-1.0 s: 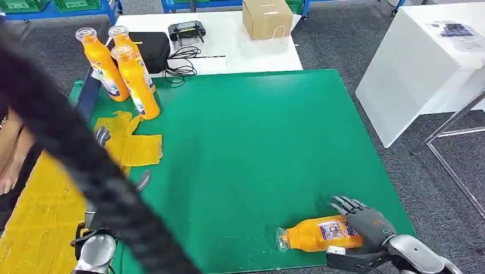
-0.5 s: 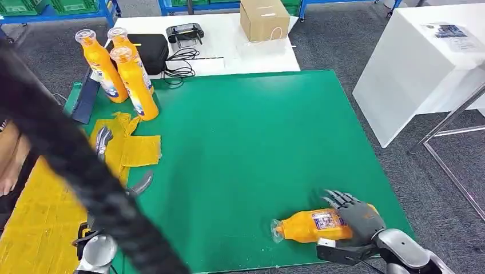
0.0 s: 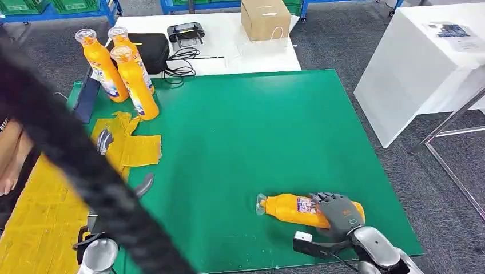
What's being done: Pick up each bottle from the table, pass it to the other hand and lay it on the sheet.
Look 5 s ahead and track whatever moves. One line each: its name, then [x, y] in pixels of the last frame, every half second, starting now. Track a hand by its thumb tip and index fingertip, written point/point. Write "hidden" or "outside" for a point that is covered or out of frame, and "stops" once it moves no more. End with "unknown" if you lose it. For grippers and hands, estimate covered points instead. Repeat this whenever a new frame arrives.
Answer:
orange juice bottle: [312, 210] [284, 184] [259, 162] [216, 166] [174, 186] [171, 185] [165, 181] [143, 165] [122, 156] [105, 173] [88, 190]
left robot hand: [152, 175]/[110, 135] [177, 194]/[147, 144] [204, 214]/[189, 153] [209, 213]/[200, 150] [197, 207]/[186, 145] [194, 205]/[191, 163] [187, 198]/[179, 162] [167, 178]/[149, 152] [148, 166]/[123, 146] [133, 187]/[109, 157] [117, 208]/[95, 169]
right robot hand: [318, 229]/[310, 198] [289, 206]/[290, 172] [258, 187]/[270, 153] [215, 195]/[229, 159] [179, 218]/[184, 174] [177, 219]/[183, 173] [170, 218]/[173, 163] [187, 216]/[202, 160] [205, 212]/[229, 155] [221, 201]/[251, 144] [238, 190]/[273, 132]

